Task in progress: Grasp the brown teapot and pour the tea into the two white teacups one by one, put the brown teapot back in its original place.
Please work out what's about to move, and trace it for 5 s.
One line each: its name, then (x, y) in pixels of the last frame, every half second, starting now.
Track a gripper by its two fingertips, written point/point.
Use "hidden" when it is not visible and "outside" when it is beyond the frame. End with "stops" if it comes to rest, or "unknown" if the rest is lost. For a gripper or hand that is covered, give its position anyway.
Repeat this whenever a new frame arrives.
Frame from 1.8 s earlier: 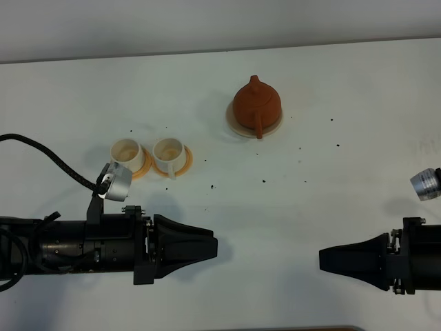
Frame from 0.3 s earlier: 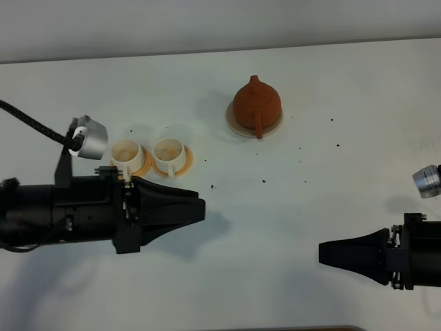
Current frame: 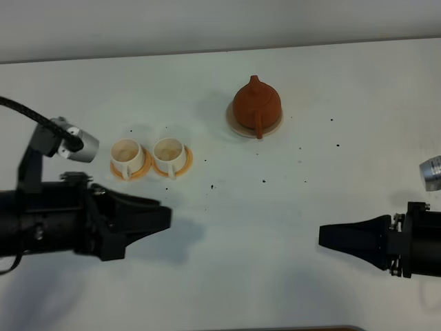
left gripper: (171, 218)/(161, 210) (46, 293)/(44, 266) outside outside outside outside outside outside outside outside outside
right gripper: (319, 237)/(320, 233) (317, 214)/(318, 211) (318, 201)/(319, 197) (320, 201)/(321, 198) (320, 199)/(322, 195) (320, 179)/(322, 175) (314, 151)/(317, 148) (287, 137)/(296, 134) (260, 123)/(275, 121) (247, 123)/(268, 121) (250, 129)/(270, 124)

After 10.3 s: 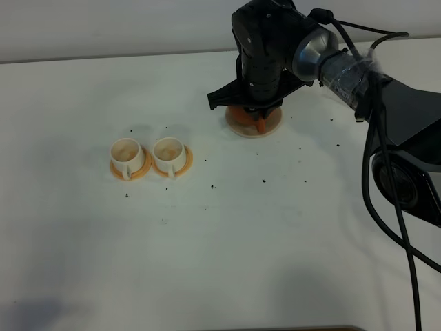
brown teapot: (252, 102) (241, 96) (198, 93) (149, 121) (145, 131) (150, 128) (154, 129) (156, 129) (157, 130) stops
right gripper: (256, 121)/(263, 119) (249, 115)/(257, 112) (215, 110)/(220, 105) (173, 135)/(177, 130) (170, 143)/(174, 137) (174, 135)/(177, 130) (179, 133)/(181, 128) (182, 131)/(183, 126) (182, 131)/(183, 125) (181, 130)/(181, 124) (180, 126)/(180, 121)

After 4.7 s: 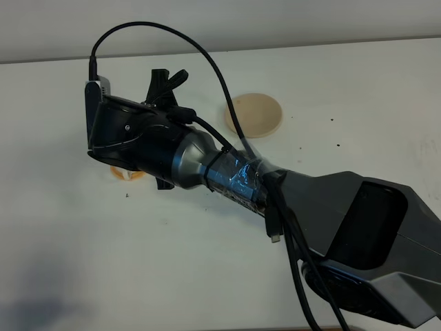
right gripper: (181, 130)/(181, 124) (180, 124)/(180, 119) (180, 119)/(178, 114) (177, 120)/(175, 114) (174, 120)/(172, 114) (173, 118)/(170, 112) (174, 115)/(171, 110) (178, 111)/(175, 106) (177, 109)/(174, 104) (176, 107)/(173, 102) (176, 105)/(172, 101)

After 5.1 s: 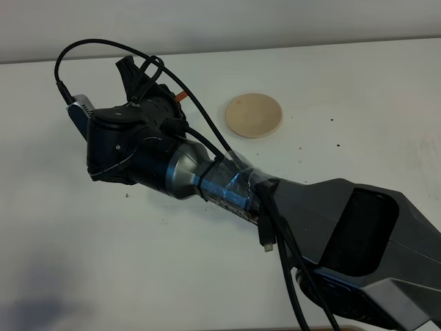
brown teapot: (152, 126) (152, 126) (152, 126) (152, 126) (154, 129) (149, 125) (136, 134) (117, 153) (123, 176) (134, 168) (157, 152)
right gripper: (176, 105)/(172, 101) (176, 105)/(172, 101) (176, 105)/(172, 101) (176, 105)/(172, 101) (180, 114)/(177, 108) (175, 116)/(174, 110) (163, 133)/(163, 128) (143, 162)/(146, 156) (146, 190)/(150, 184) (157, 181)/(161, 176) (181, 165)/(185, 160)

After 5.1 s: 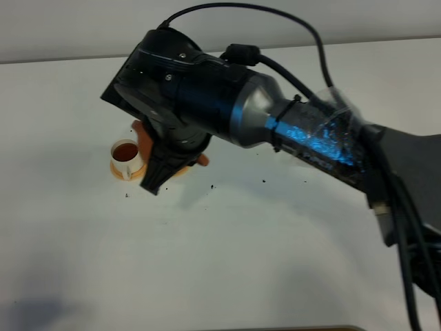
brown teapot: (167, 146) (203, 153) (204, 149) (201, 142) (198, 139) (197, 138) (195, 138) (192, 138) (195, 133) stops
right gripper: (191, 159)/(195, 153) (229, 160)/(232, 155) (231, 149)/(232, 144) (229, 137)/(228, 131) (225, 130)/(224, 125) (224, 128)/(222, 122) (221, 125)/(219, 119) (217, 122)/(214, 116) (219, 113)/(216, 108) (217, 111)/(213, 107) (215, 110)/(211, 105)

